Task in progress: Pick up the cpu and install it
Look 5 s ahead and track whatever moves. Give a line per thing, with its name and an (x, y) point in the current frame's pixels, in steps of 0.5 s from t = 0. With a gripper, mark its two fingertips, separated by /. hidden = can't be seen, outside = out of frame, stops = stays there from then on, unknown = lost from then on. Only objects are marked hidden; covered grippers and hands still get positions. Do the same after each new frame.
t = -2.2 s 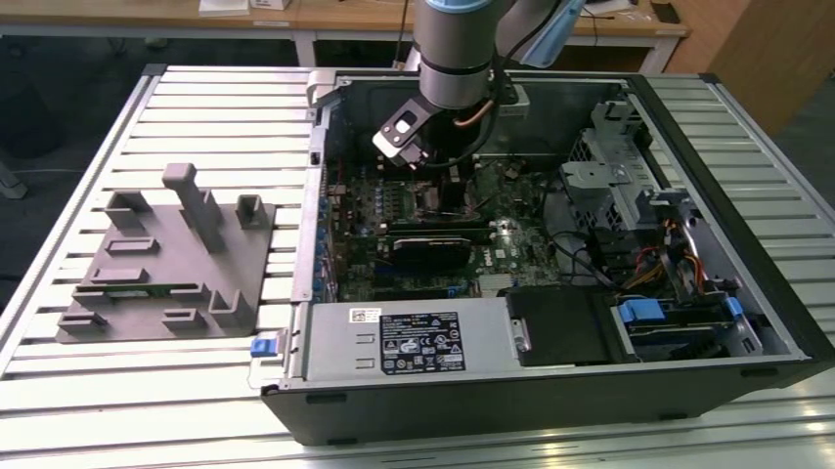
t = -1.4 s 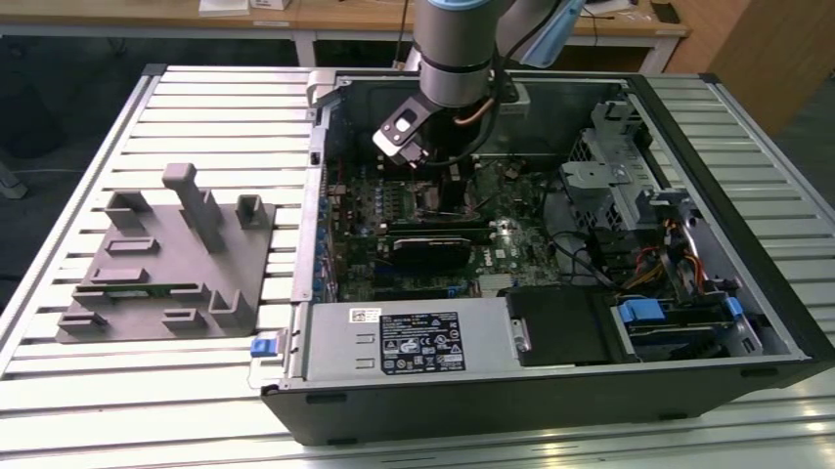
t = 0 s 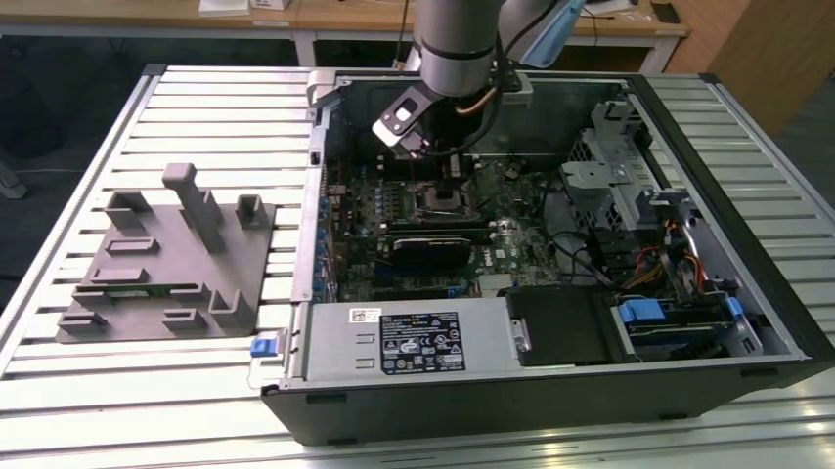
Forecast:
black robot gripper: (445, 198)/(444, 182) (444, 196)/(444, 181) (444, 193)/(444, 180) (444, 191)/(444, 179) (445, 189)/(444, 177) (445, 187)/(444, 176) stops

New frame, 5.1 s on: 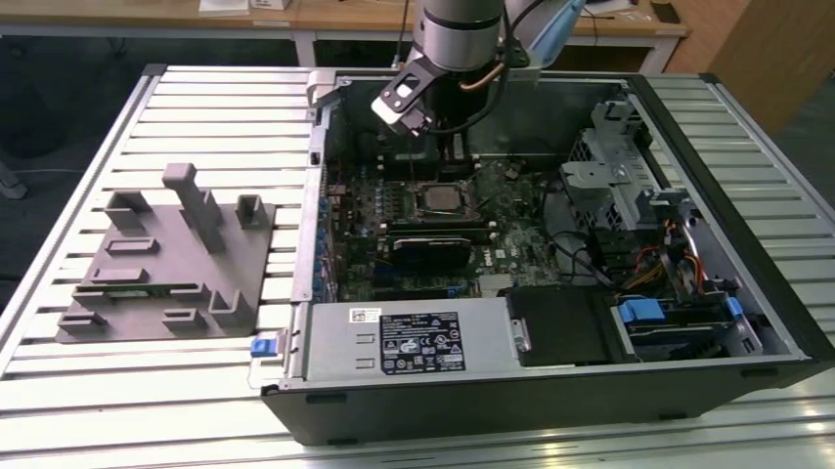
black robot gripper: (446, 180)/(445, 168) (447, 183)/(446, 171) (448, 182)/(446, 169) (449, 175)/(447, 162) (450, 167)/(447, 155) (450, 164)/(447, 152) (452, 164)/(449, 152) (459, 163)/(455, 151) (464, 163)/(460, 151) (470, 163)/(466, 151) (476, 163)/(472, 151)

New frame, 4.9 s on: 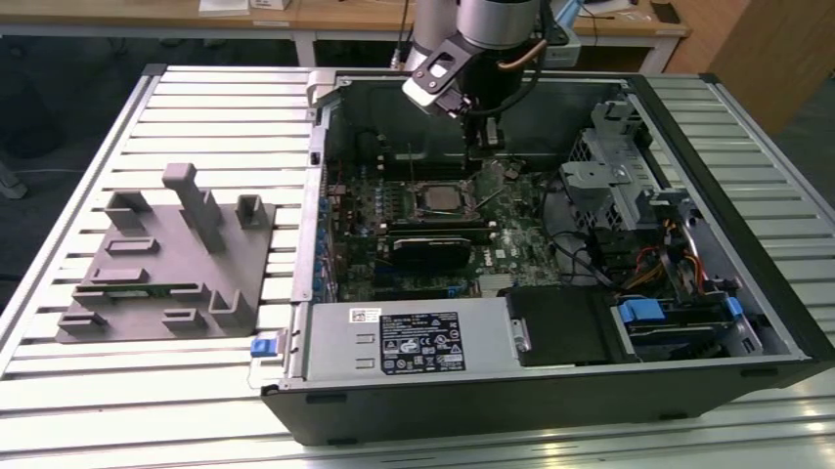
black robot gripper: (475, 163)/(471, 151) (479, 163)/(475, 151) (483, 163)/(479, 151) (487, 164)/(483, 152) (491, 166)/(488, 153) (494, 167)/(492, 154) (499, 167)/(496, 154) (504, 167)/(501, 154) (507, 167)/(504, 154) stops

